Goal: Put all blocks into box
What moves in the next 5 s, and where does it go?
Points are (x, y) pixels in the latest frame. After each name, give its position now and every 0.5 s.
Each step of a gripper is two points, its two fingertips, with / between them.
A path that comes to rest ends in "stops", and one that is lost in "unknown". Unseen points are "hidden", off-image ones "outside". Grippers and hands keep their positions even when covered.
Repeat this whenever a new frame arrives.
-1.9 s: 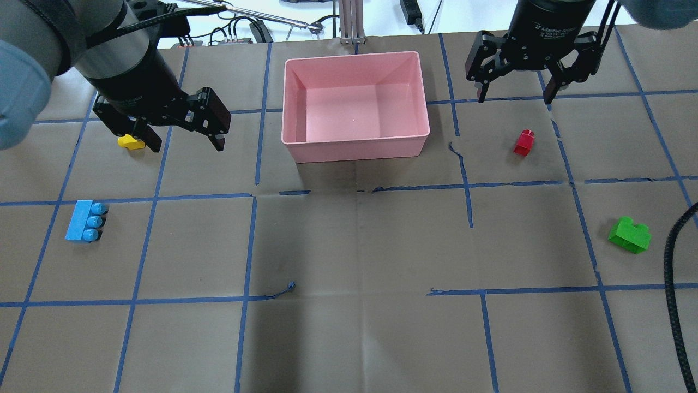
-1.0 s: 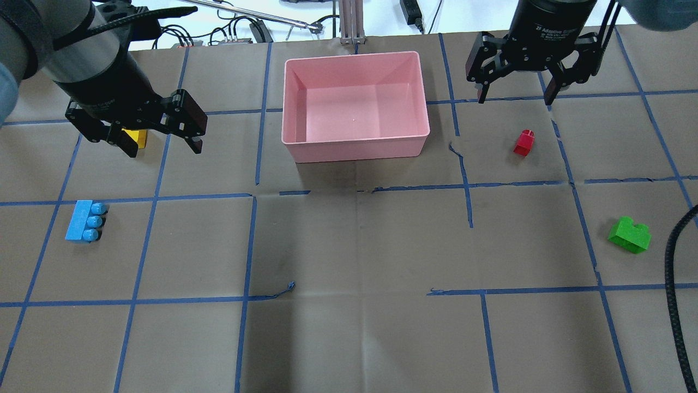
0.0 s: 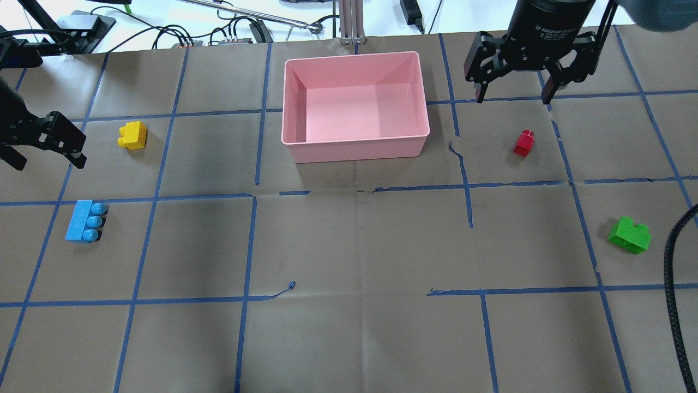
blue block: (86, 221) (86, 221) (86, 221) (85, 222) (85, 223) (85, 213) (113, 155) (227, 93) (309, 77) (321, 110) (322, 112)
green block: (630, 235) (630, 235) (630, 235) (630, 235) (630, 235) (630, 235) (631, 235) (633, 235) (640, 215) (638, 140) (577, 82)
robot's left gripper: (29, 165)/(84, 163) (52, 157)/(93, 163) (69, 181)/(102, 189) (79, 208)/(111, 214) (86, 216)/(111, 220) (85, 209)/(107, 212) (113, 149)/(137, 149) (219, 89)/(245, 87) (297, 73)/(323, 68) (294, 76)/(333, 71) (221, 77)/(259, 75)
robot's right gripper: (480, 99)/(541, 100) (512, 91)/(571, 89) (612, 90)/(672, 96) (642, 125)/(696, 140) (624, 177)/(672, 194) (612, 211)/(657, 228) (612, 222)/(657, 239) (615, 228)/(651, 242) (625, 207)/(657, 221) (624, 135)/(659, 145) (562, 76)/(597, 79)

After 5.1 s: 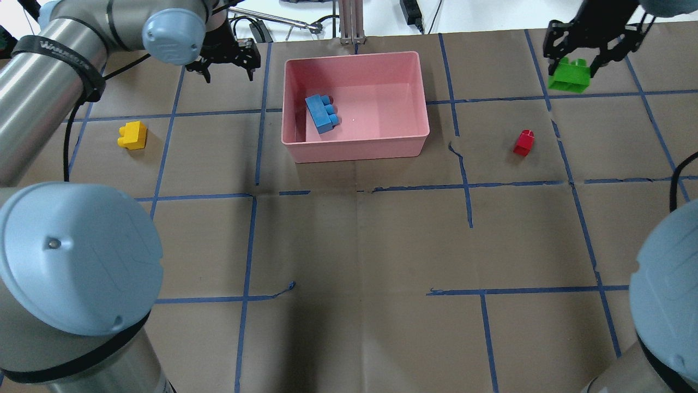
green block: (569, 75) (461, 67) (394, 83) (403, 109) stops
yellow block: (132, 135) (132, 135) (132, 135) (132, 135) (131, 137) (144, 120) (207, 100) (283, 81) (315, 105) (347, 128) (360, 138)
red block: (525, 142) (525, 142) (525, 142) (525, 142) (525, 142) (525, 142) (525, 142) (525, 142) (525, 139) (525, 136) (525, 107)
robot's left gripper: (209, 79)/(248, 76) (129, 98)/(167, 95) (104, 117)/(139, 116) (112, 137)/(145, 135) (117, 141)/(148, 139) (135, 129)/(157, 128) (190, 99)/(213, 95) (275, 88)/(299, 82) (297, 100)/(334, 91) (266, 98)/(310, 93) (211, 99)/(264, 101)
robot's right gripper: (550, 73)/(585, 75) (433, 60)/(465, 62) (371, 81)/(400, 84) (362, 84)/(400, 89) (384, 66)/(426, 71) (478, 51)/(522, 59) (516, 72)/(558, 83) (519, 115)/(555, 126) (514, 144)/(545, 155) (517, 139)/(530, 145) (518, 108)/(531, 116)

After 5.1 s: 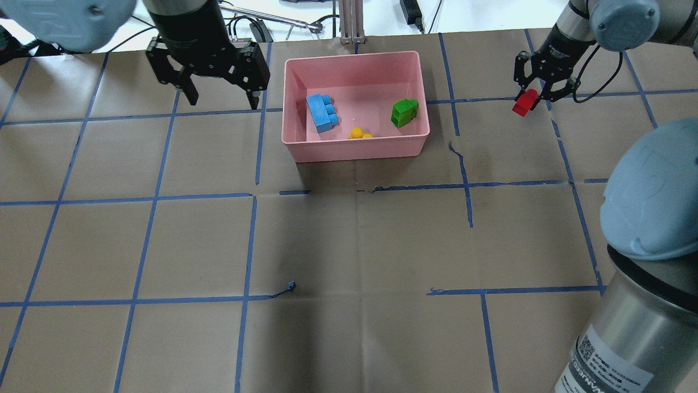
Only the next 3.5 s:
red block: (526, 102) (463, 66) (390, 62) (358, 69) (368, 74) (383, 88) stops
robot's left gripper: (200, 102)/(254, 105) (148, 122)/(209, 123) (139, 132)/(200, 132) (138, 131)/(199, 130) (138, 131)/(199, 131) (106, 146)/(174, 149) (84, 131)/(157, 134) (152, 120)/(210, 122)
robot's right gripper: (516, 102)/(529, 109) (462, 55)/(476, 63) (380, 56)/(393, 64) (344, 73)/(361, 83) (368, 63)/(402, 79) (375, 73)/(411, 87) (419, 75)/(463, 80) (470, 100)/(524, 101)

